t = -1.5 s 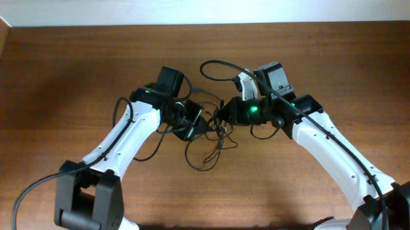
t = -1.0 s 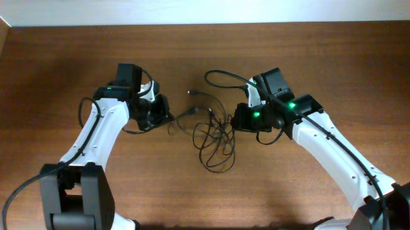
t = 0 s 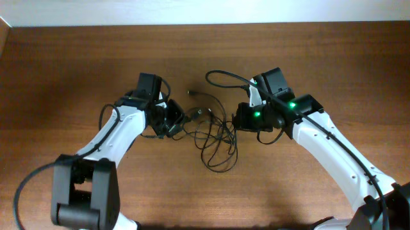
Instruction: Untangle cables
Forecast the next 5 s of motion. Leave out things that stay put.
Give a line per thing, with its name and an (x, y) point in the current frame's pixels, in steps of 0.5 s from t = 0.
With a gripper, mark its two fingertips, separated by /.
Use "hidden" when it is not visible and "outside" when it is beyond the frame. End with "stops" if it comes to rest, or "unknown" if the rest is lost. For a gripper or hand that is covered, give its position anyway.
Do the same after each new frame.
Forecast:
black cable with dark plugs: (209, 131) (167, 128) (125, 125) (83, 114) (147, 89) (170, 80) (156, 92) (147, 102) (144, 105) (144, 105) (147, 102)
black cable with silver USB plug: (217, 141) (211, 141) (205, 141) (211, 135) (243, 142) (240, 142) (272, 142) (270, 142) (259, 142) stops
thin black cable: (216, 130) (201, 131) (187, 132) (167, 125) (163, 116) (187, 112) (234, 114) (211, 115) (183, 115) (183, 115) (186, 107)
robot's left gripper: (183, 128)/(189, 121) (158, 102)/(158, 102) (56, 113)/(56, 113) (7, 97)/(7, 97) (123, 38)/(123, 38) outside (118, 61)/(118, 61) (66, 76)/(66, 76) (92, 69)/(92, 69) (93, 70)/(93, 70) (95, 77)/(95, 77)
robot's right gripper: (235, 122)/(235, 122) (237, 122)/(237, 122) (301, 136)/(301, 136) (359, 138)/(359, 138) (300, 111)/(318, 124) (218, 105)/(240, 109) (319, 98)/(319, 98) (352, 115)/(355, 119) (177, 118)/(187, 122) (142, 127)/(151, 133) (180, 115)/(180, 115)

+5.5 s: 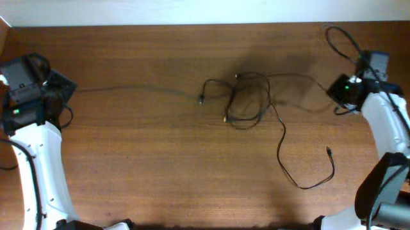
black cable with dark plugs: (163, 93) (151, 103) (138, 114) (174, 109) (180, 107) (185, 104) (187, 103) (188, 101) (190, 90) (194, 95) (149, 83)
black cable with silver USB plug: (282, 137) (277, 139) (272, 141) (272, 141) (272, 141) (271, 141) (271, 140) (266, 141) (250, 136) (253, 138) (258, 136)
thin black cable: (272, 96) (267, 105) (263, 114) (263, 114) (263, 114) (263, 114) (263, 114) (259, 112) (243, 108) (246, 110) (280, 115)
robot's left gripper: (63, 88)/(63, 88) (26, 83)/(26, 83) (57, 101)/(57, 101) (197, 90)/(198, 89) (206, 102)/(211, 95) (203, 113)/(208, 106) (201, 114)/(210, 101) (194, 93)/(194, 93) (210, 80)/(210, 80) (214, 84)/(214, 84) (121, 61)/(121, 61)
robot's right gripper: (338, 95)/(338, 95) (343, 120)/(344, 121) (293, 107)/(320, 120) (284, 113)/(311, 124) (283, 113)/(311, 124) (283, 112)/(311, 123) (283, 113)/(311, 124) (275, 118)/(303, 126) (222, 85)/(233, 96) (214, 70)/(222, 89) (292, 121)/(292, 121)

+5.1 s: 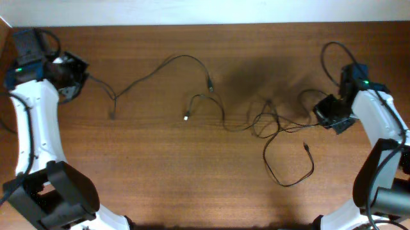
black cable with dark plugs: (138, 80) (195, 72) (149, 99) (102, 127) (35, 146) (63, 152) stops
black cable with silver USB plug: (259, 135) (263, 137) (263, 137) (263, 137) (263, 137) (263, 137) (263, 137) (265, 139) (262, 136) (235, 108) (180, 68)
thin black cable: (288, 116) (282, 116) (281, 117) (281, 118) (281, 119) (291, 127) (291, 127) (289, 127) (283, 125) (276, 122) (272, 125)
robot's left gripper: (90, 74)/(90, 74) (202, 47)/(202, 46) (200, 69)/(205, 66) (89, 129)/(89, 129) outside (83, 111)/(100, 80) (230, 113)/(258, 102) (229, 136)/(239, 125) (205, 109)/(205, 109) (158, 40)/(158, 40) (157, 19)/(157, 19)
robot's right gripper: (319, 122)/(319, 122) (305, 120)/(306, 120) (303, 124)/(303, 124) (301, 127)/(301, 127) (300, 132)/(300, 132) (316, 115)/(328, 121) (334, 138)/(353, 149) (335, 142)/(357, 154) (320, 135)/(344, 149) (302, 122)/(323, 134) (207, 115)/(223, 102)

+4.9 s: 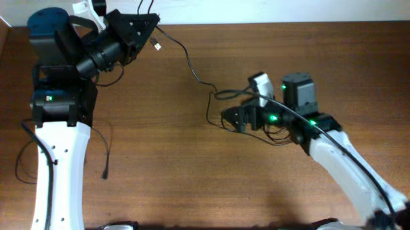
black cable with dark plugs: (60, 152) (60, 152) (60, 152) (60, 152) (60, 152) (60, 152) (60, 152) (60, 152) (60, 152) (56, 156) (42, 172)
black cable with silver USB plug: (189, 67) (143, 73) (96, 80) (56, 83) (80, 89) (72, 81) (61, 80) (50, 80) (40, 80) stops
robot's left gripper: (156, 19)/(156, 19) (119, 20)/(119, 20) (33, 23)/(33, 23) outside (81, 94)/(103, 75) (82, 104)/(82, 104) (76, 89)/(76, 89) (74, 98)/(75, 97) (78, 104)/(82, 96) (88, 151)/(88, 151) (68, 141)/(68, 141)
robot's right gripper: (223, 114)/(241, 103) (191, 116)/(205, 107) (226, 130)/(248, 131) (226, 130)/(249, 131) stops

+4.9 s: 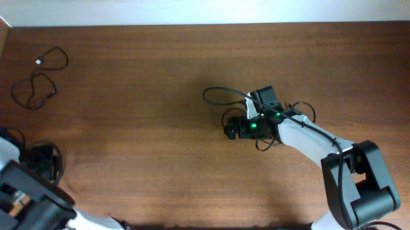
thin black cable: (272, 125) (272, 125) (260, 123) (230, 118) (205, 115) (184, 113) (172, 112) (140, 110) (100, 108) (88, 108) (88, 108)
robot's left gripper: (64, 172)/(64, 172) (178, 92)/(204, 81) (285, 119)/(290, 118) (219, 116)/(219, 116) (237, 118)/(237, 118) (216, 111)/(216, 111) (161, 132)/(183, 110) (164, 137)/(168, 129) (73, 128)/(85, 115) (69, 95)/(98, 75) (83, 155)/(113, 131)
robot's right gripper: (225, 131)/(250, 131) (307, 116)/(336, 128) (313, 136)/(341, 151) (317, 140)/(343, 154) (313, 136)/(338, 150) (312, 136)/(338, 150) (312, 134)/(338, 148) (308, 138)/(333, 152) (306, 137)/(331, 152) (307, 136)/(331, 151) (312, 178)/(343, 191)

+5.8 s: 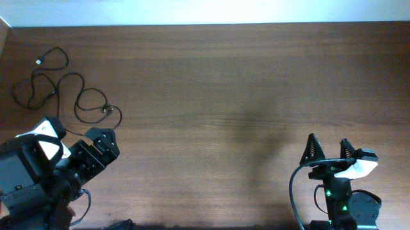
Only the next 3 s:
robot's left gripper: (83, 156)/(112, 131) (83, 156)/(112, 131) (94, 167)/(131, 155) (110, 141)/(141, 137) (115, 140)/(149, 140) stops

